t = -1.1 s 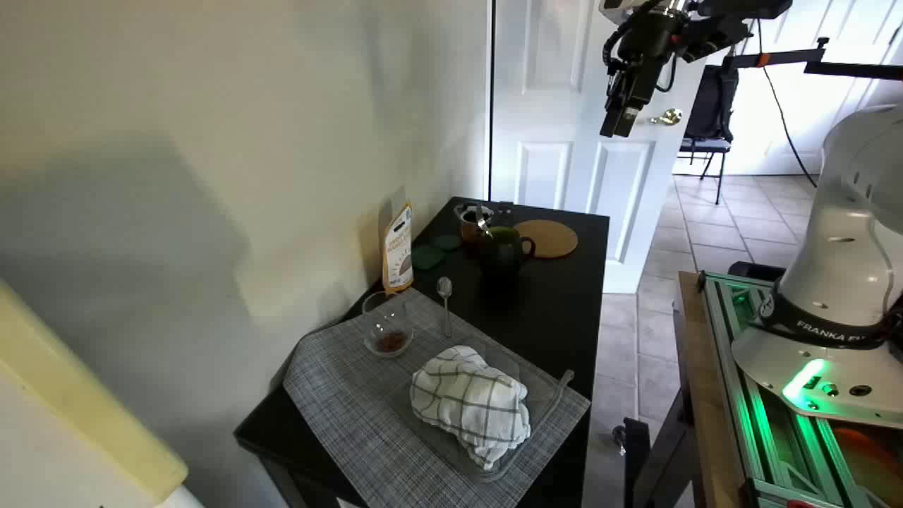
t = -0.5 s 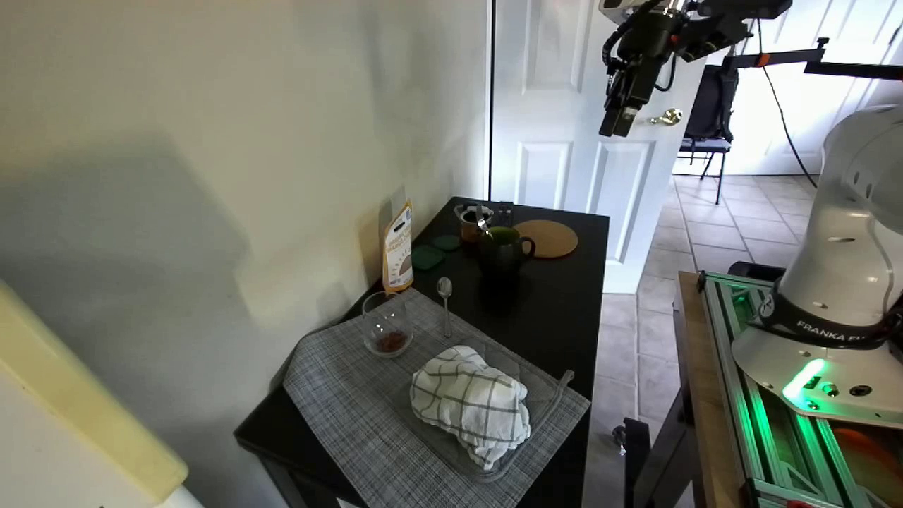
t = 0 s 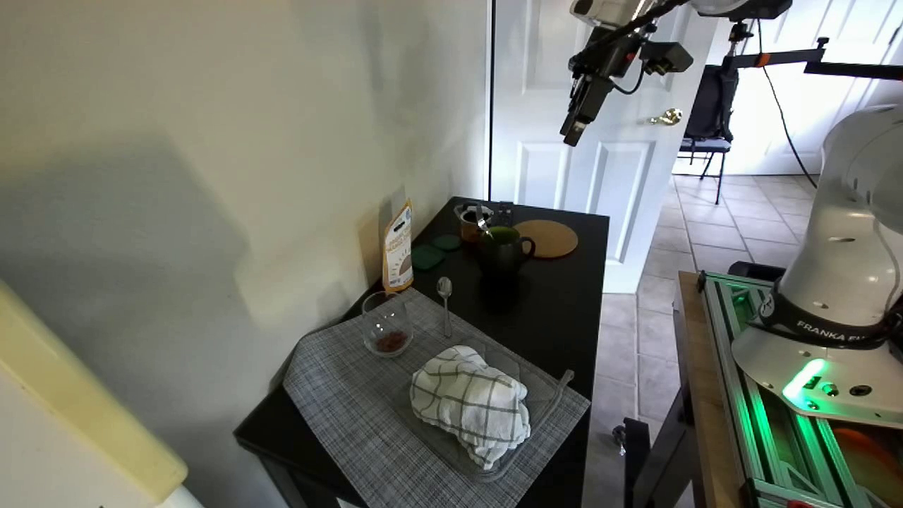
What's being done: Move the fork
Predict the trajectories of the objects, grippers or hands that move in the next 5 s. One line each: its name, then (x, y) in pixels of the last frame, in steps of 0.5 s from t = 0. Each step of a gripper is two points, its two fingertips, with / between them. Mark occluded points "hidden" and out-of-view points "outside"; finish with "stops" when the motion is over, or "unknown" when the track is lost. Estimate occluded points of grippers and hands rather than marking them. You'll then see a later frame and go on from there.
silver fork: (490, 236) (490, 236) (490, 236) (490, 236) (490, 236) (490, 236) (490, 236) (490, 237) (489, 237) (487, 234) (489, 209)
gripper: (562, 140)/(566, 150) (551, 194)/(543, 208) (548, 190)/(539, 203) (539, 201)/(528, 214) (520, 213)/(510, 222) (500, 225)/(491, 234) (492, 232)/(485, 240) (498, 237)/(493, 243) (488, 239)/(484, 243) (484, 243)/(483, 245) (485, 214)/(483, 215)

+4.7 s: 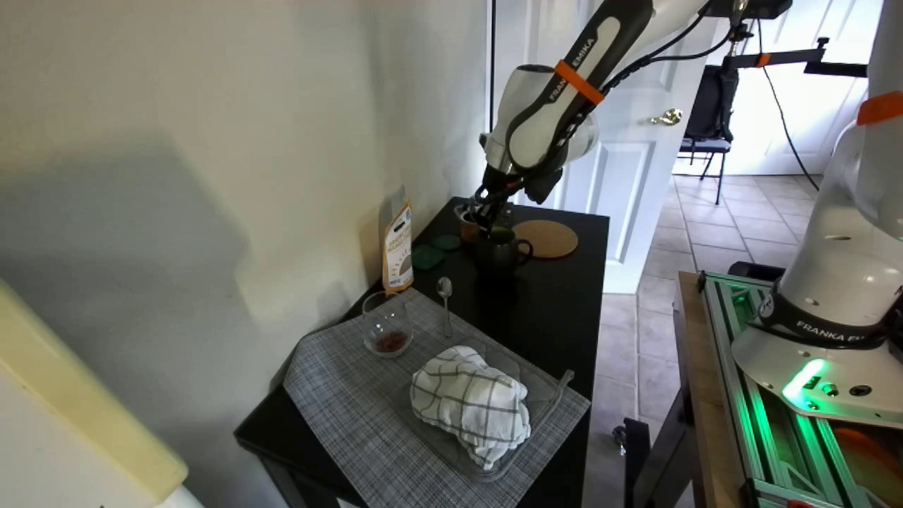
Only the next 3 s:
silver fork: (487, 231) (491, 189) (533, 178) (568, 181) (563, 216) (553, 218) (547, 219)
gripper: (484, 236)/(482, 237) (488, 189)/(487, 190) (534, 172)/(532, 173) (568, 184)/(568, 184) (563, 218)/(562, 219) (561, 219)/(560, 220) (543, 218)/(536, 221)

